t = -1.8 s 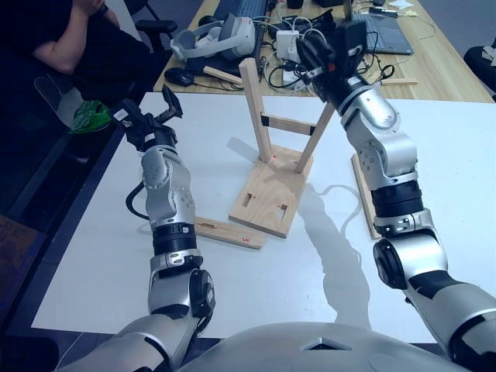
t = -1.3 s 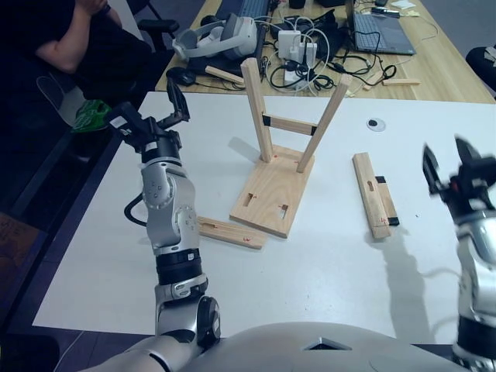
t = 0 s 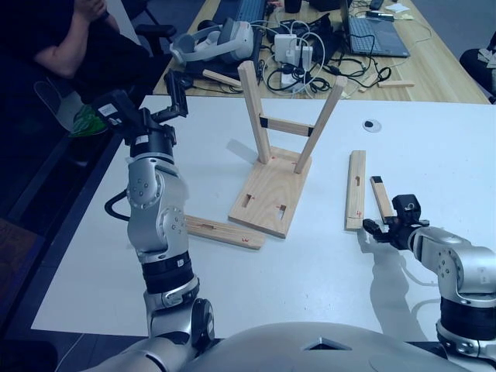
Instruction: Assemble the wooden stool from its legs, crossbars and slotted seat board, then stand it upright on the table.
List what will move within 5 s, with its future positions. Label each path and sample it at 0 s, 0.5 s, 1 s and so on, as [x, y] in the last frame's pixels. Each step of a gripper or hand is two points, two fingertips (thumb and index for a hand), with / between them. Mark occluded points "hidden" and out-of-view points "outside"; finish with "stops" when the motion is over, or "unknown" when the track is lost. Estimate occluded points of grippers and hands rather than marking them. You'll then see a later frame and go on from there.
wooden crossbar with black ends: [382, 200] [382, 201] [380, 169] [383, 21] [329, 7] [297, 18] [286, 26] [270, 31] [197, 68] [125, 105] [109, 128]
left gripper: [122, 93]/[171, 71] [123, 90]/[171, 67] [119, 85]/[165, 60] [146, 11]/[196, 1] [241, 2]/[283, 0] [274, 0]/[298, 0] [269, 0]/[290, 0] [247, 7]/[263, 7] [171, 40]/[186, 40] [96, 74]/[109, 73] [85, 95]/[98, 98]
right gripper: [364, 222]/[395, 219] [377, 216]/[391, 215] [375, 187]/[388, 187] [371, 42]/[394, 37] [318, 15]/[343, 6] [290, 41]/[314, 21] [284, 54]/[308, 37] [281, 69]/[303, 52] [266, 139]/[278, 127] [250, 208]/[252, 202] [229, 243]/[232, 237]

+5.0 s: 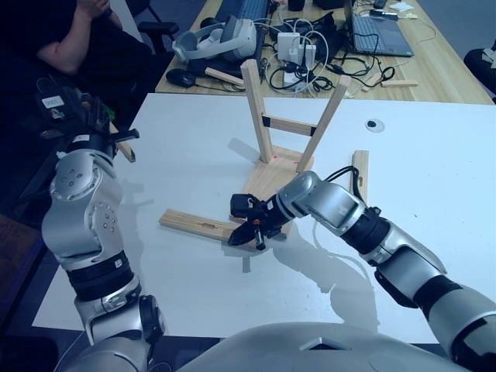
wooden seat board with two legs: [281, 160] [281, 157] [287, 142] [293, 137] stops
wooden leg marked 3: [212, 229] [208, 224] [208, 193] [209, 188] [211, 186] [213, 186] stops
wooden crossbar with black ends: [109, 128] [112, 117] [115, 109] [147, 156] [168, 171] [182, 165] [195, 158] [202, 155] [210, 158] stops
left gripper: [85, 95]/[98, 98] [84, 82]/[97, 85] [87, 75]/[100, 77] [127, 125]/[137, 128] [150, 141]/[159, 144] [162, 135]/[171, 138] [174, 129]/[182, 131] [184, 126]/[193, 127] [198, 132]/[208, 134] [201, 135]/[210, 138] [202, 136]/[211, 139]
right gripper: [229, 243]/[232, 237] [248, 247]/[250, 239] [235, 215]/[238, 209] [240, 181]/[243, 177] [252, 161]/[254, 158] [266, 151]/[269, 149] [281, 142]/[284, 139] stops
hand on the left: [99, 0]/[109, 0] [98, 0]/[107, 0] [98, 0]/[108, 0] [110, 1]/[120, 2] [128, 4]/[139, 6] [150, 9]/[162, 13] [173, 15]/[185, 20] [188, 15]/[198, 22] stops
hand on the right: outside outside outside [120, 2]/[127, 9] [133, 3]/[140, 9] [154, 5]/[163, 9] [175, 8]/[185, 9] [186, 13]/[195, 15] stops

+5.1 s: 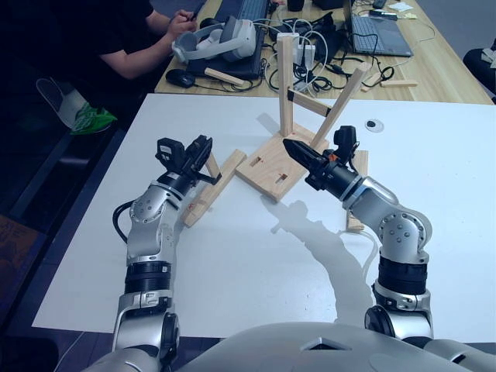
wooden crossbar with black ends: [210, 161] [212, 166] [212, 166] [212, 166] [211, 166] [212, 163] [212, 162] [224, 169] [253, 185] stops
left gripper: [202, 136]/[212, 139] [205, 143]/[215, 145] [208, 131]/[220, 134] [211, 120]/[225, 122] [207, 85]/[224, 86] [201, 44]/[219, 43] [195, 102]/[211, 101] [181, 123]/[199, 122] [226, 158]/[243, 160] [220, 152]/[238, 152] [223, 160]/[240, 162]
hand on the left: [186, 17]/[196, 23] [187, 19]/[196, 25] [188, 20]/[197, 25] [189, 20]/[198, 25] [189, 19]/[199, 24] [188, 17]/[198, 22] [180, 13]/[187, 17] [166, 0]/[176, 0] [177, 0]/[186, 0] outside outside
hand on the right: [184, 11]/[194, 15] [185, 13]/[195, 17] [187, 16]/[196, 19] [189, 19]/[198, 21] [194, 17]/[204, 18] [209, 11]/[221, 12] [200, 13]/[212, 12] [180, 0]/[188, 0] outside outside outside

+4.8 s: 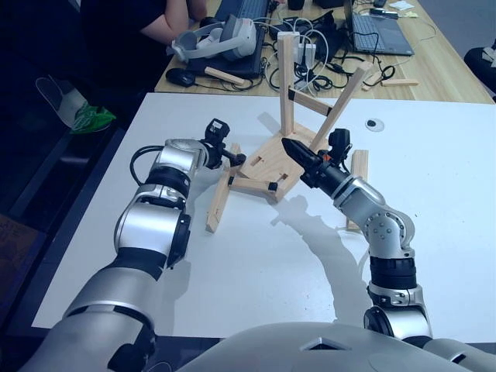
wooden leg marked 3: [223, 187] [221, 188] [216, 187] [219, 129] [222, 72] [229, 55] [225, 54] [229, 110] [229, 126] [238, 127] [241, 129]
wooden crossbar with black ends: [253, 184] [250, 186] [243, 194] [248, 123] [253, 51] [265, 32] [266, 35] [269, 125] [266, 141] [270, 150] [274, 147]
left gripper: [223, 157]/[243, 158] [222, 164]/[236, 168] [223, 164]/[237, 168] [213, 94]/[226, 93] [203, 25]/[215, 18] [198, 24]/[210, 18] [195, 28]/[206, 21] [215, 89]/[230, 90] [217, 107]/[233, 108] [230, 106]/[246, 111] [232, 108]/[247, 112]
right gripper: [281, 140]/[284, 138] [282, 139]/[284, 137] [283, 140]/[285, 138] [248, 135]/[250, 132] [212, 130]/[215, 127] [255, 106]/[264, 104] [303, 181]/[307, 177] [298, 196]/[302, 192] [307, 205]/[311, 202] stops

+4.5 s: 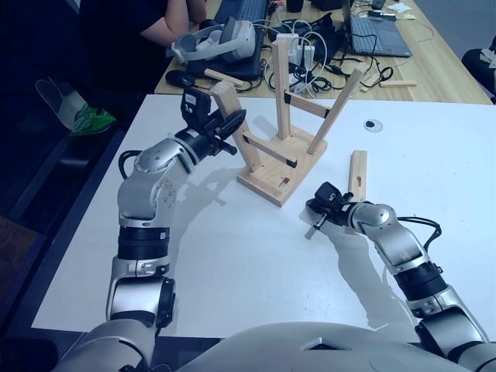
wooden leg marked 3: [238, 127] [241, 129] [244, 130] stops
wooden leg marked 4: [358, 190] [358, 190] [358, 190] [358, 190] [358, 190] [358, 190] [356, 190] [404, 91] [401, 42] [364, 28] [327, 14]
wooden crossbar with black ends: [270, 150] [274, 147] [278, 145] [282, 145] stops
left gripper: [230, 106]/[246, 111] [232, 108]/[247, 112] [234, 100]/[250, 103] [232, 49]/[254, 58] [217, 23]/[245, 30] [218, 21]/[246, 26] [215, 22]/[243, 28] [197, 6]/[227, 8] [213, 6]/[242, 7] [251, 16]/[277, 20] [289, 26]/[312, 32]
right gripper: [306, 204]/[310, 200] [305, 204]/[309, 200] [308, 202]/[313, 198] [325, 188]/[334, 184] [359, 180]/[376, 180] [345, 184]/[371, 184] [347, 186]/[364, 184] [399, 71]/[420, 81] [401, 20]/[423, 32] [371, 12]/[393, 19] [341, 3]/[363, 5]
hand on the left: outside outside outside outside outside [205, 19]/[215, 19] [213, 13]/[222, 18] outside outside outside [215, 2]/[226, 6]
hand on the right: outside outside outside outside outside [198, 8]/[205, 12] [200, 9]/[209, 12] [215, 9]/[225, 6] [221, 7]/[230, 3] [220, 4]/[229, 3] [219, 1]/[228, 2]

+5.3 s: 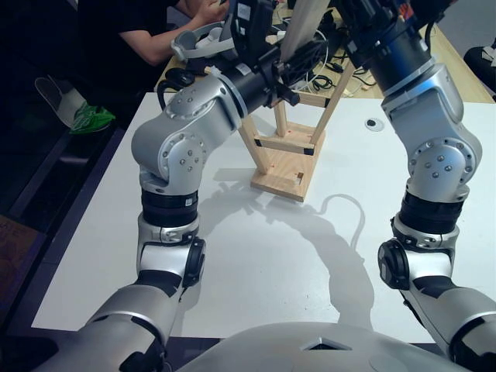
wooden leg marked 3: [247, 130] [247, 130] [247, 130] [247, 130] [247, 130] [247, 130] [257, 136] [273, 146] [281, 151] [295, 156] [304, 155]
wooden leg marked 4: [312, 9] [312, 23] [322, 45] [329, 62] [314, 32] [309, 5] [336, 51] [373, 132] [377, 140] [371, 138] [368, 134]
wooden crossbar with black ends: [284, 146] [284, 146] [284, 146] hidden [284, 146] [284, 146] [295, 148] [312, 152] [320, 153] [331, 152] [337, 148]
left gripper: [305, 34]/[326, 43] [314, 54]/[336, 60] [301, 106]/[319, 118] [305, 126]/[320, 140] [272, 70]/[297, 82] [217, 28]/[239, 21] [210, 55]/[230, 52] [235, 99]/[262, 122] [245, 98]/[274, 116] [251, 99]/[284, 113] [256, 99]/[292, 112]
right gripper: [326, 0]/[347, 0] [305, 0]/[325, 0] [364, 0]/[384, 0] [370, 0]/[389, 0] [384, 0]/[401, 0] [394, 0]/[409, 0] [391, 42]/[405, 40] [384, 111]/[395, 108] [388, 117]/[399, 114] [375, 118]/[384, 114] [368, 120]/[380, 115]

